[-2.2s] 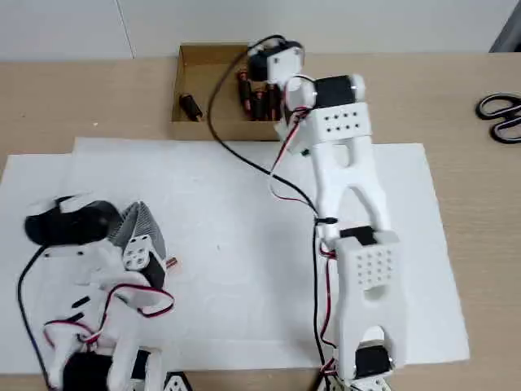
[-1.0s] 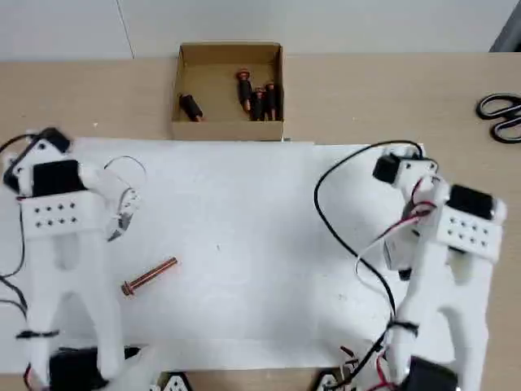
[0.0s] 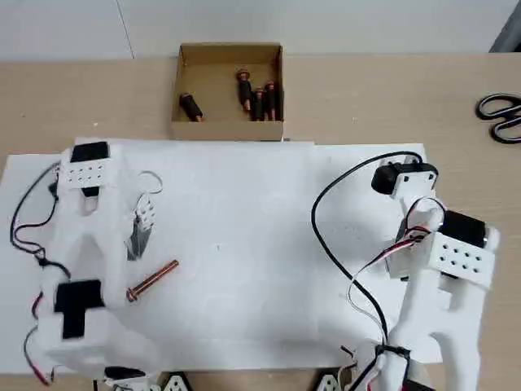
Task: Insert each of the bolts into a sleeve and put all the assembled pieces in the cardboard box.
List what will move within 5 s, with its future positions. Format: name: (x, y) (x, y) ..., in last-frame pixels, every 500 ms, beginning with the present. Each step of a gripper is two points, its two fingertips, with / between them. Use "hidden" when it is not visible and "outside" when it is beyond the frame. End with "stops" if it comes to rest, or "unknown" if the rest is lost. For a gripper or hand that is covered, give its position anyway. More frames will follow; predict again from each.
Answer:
copper bolt: (152, 280) (152, 280) (152, 280) (152, 280) (153, 280) (155, 283) (151, 284) (144, 268) (137, 231) (138, 217) (134, 212)
left gripper: (128, 259)/(139, 257) (133, 252)/(168, 241) (135, 270)/(168, 270) (138, 276)/(161, 284) (140, 279)/(152, 287) (142, 283)/(160, 292) (142, 286)/(157, 293) (138, 269)/(151, 274) (129, 233)/(145, 232) (124, 227)/(143, 215) (115, 221)/(144, 206)

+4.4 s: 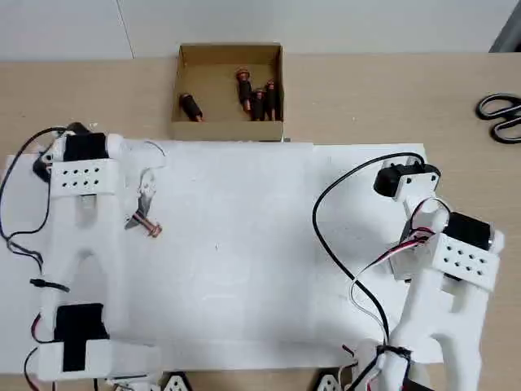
copper bolt: (139, 218) (135, 213) (130, 207) (125, 202) (125, 202) (125, 202) (125, 202) (125, 202) (130, 190) (134, 177) (138, 165)
left gripper: (126, 228)/(143, 217) (117, 222)/(144, 207) (108, 217)/(144, 198) (99, 211)/(145, 189) (105, 210)/(136, 188) (110, 208)/(126, 188) (115, 207)/(120, 189) (121, 209)/(123, 195) (128, 197)/(129, 183) (134, 184)/(135, 171) (140, 171)/(141, 159)

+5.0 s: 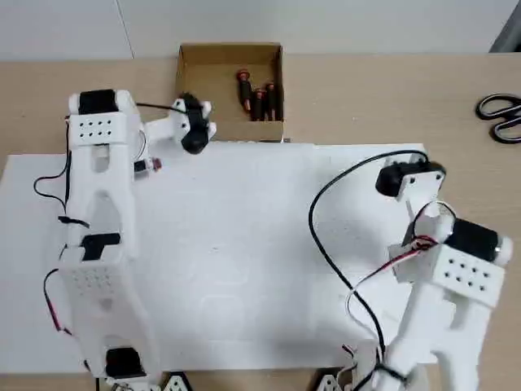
copper bolt: (138, 165) (158, 156) (173, 153) (176, 169) (199, 193) (219, 204) (233, 217) (234, 219) (235, 220) (238, 225) (243, 244)
black sleeve: hidden hidden hidden hidden (268, 241) (253, 249) (253, 247) (254, 247) (254, 248) (252, 250) (251, 253)
left gripper: (140, 171)/(141, 159) (156, 157)/(164, 154) (167, 149)/(181, 152) (166, 164)/(182, 162) (184, 183)/(202, 177) (204, 193)/(222, 188) (219, 205)/(237, 200) (220, 206)/(237, 201) (220, 207)/(238, 202) (223, 212)/(240, 208) (230, 233)/(248, 231)
right gripper: (407, 233)/(422, 238) (394, 249)/(410, 248) (371, 257)/(387, 251) (307, 241)/(322, 231) (261, 247)/(276, 236) (246, 254)/(260, 242) (244, 251)/(260, 240) (245, 251)/(260, 240) (245, 252)/(260, 240) (244, 254)/(259, 243) (243, 257)/(258, 246)

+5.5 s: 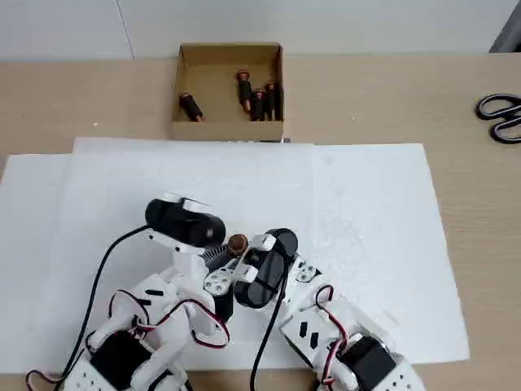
copper bolt: (245, 260) (249, 258) (250, 259) (251, 261) (266, 252) (300, 233) (320, 222) (320, 198) (300, 152) hidden hidden
black sleeve: hidden hidden hidden hidden (263, 250) (298, 230) (320, 220) (320, 197) (295, 142) (267, 97) (239, 52)
left gripper: (233, 248)/(250, 250) (234, 247)/(254, 249) (215, 234)/(230, 236) (196, 221)/(206, 222) (177, 224)/(184, 224) (163, 237)/(170, 238) (153, 234)/(159, 234) (136, 235)/(142, 235) stops
right gripper: (239, 263)/(254, 252) (243, 261)/(258, 250) (242, 262)/(257, 251) (241, 263)/(256, 251) (254, 253)/(270, 243) (288, 231)/(305, 224) (308, 213)/(328, 210) (308, 187)/(328, 187) (286, 133)/(304, 130) (256, 90)/(275, 87) (227, 46)/(246, 44)

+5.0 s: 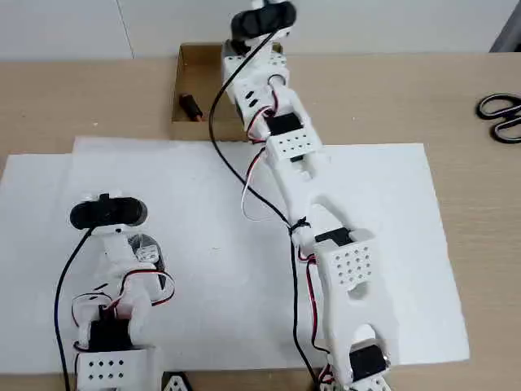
black sleeve: (239, 52) hidden (193, 85) stops
right gripper: (227, 46)/(246, 44) (236, 53)/(270, 47) (257, 52)/(295, 47) (299, 62)/(327, 59) (329, 80)/(353, 80) (352, 103)/(370, 104) (375, 150)/(392, 152) (391, 195)/(404, 198) (375, 224)/(385, 226) (365, 223)/(373, 223) (362, 213)/(370, 212)

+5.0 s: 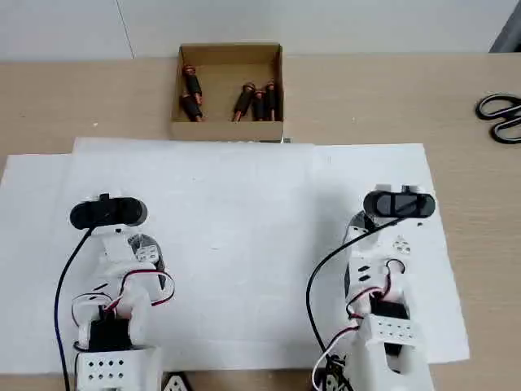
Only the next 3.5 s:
right gripper: (362, 213)/(370, 212) (364, 200)/(372, 200) (386, 204)/(394, 204) stops

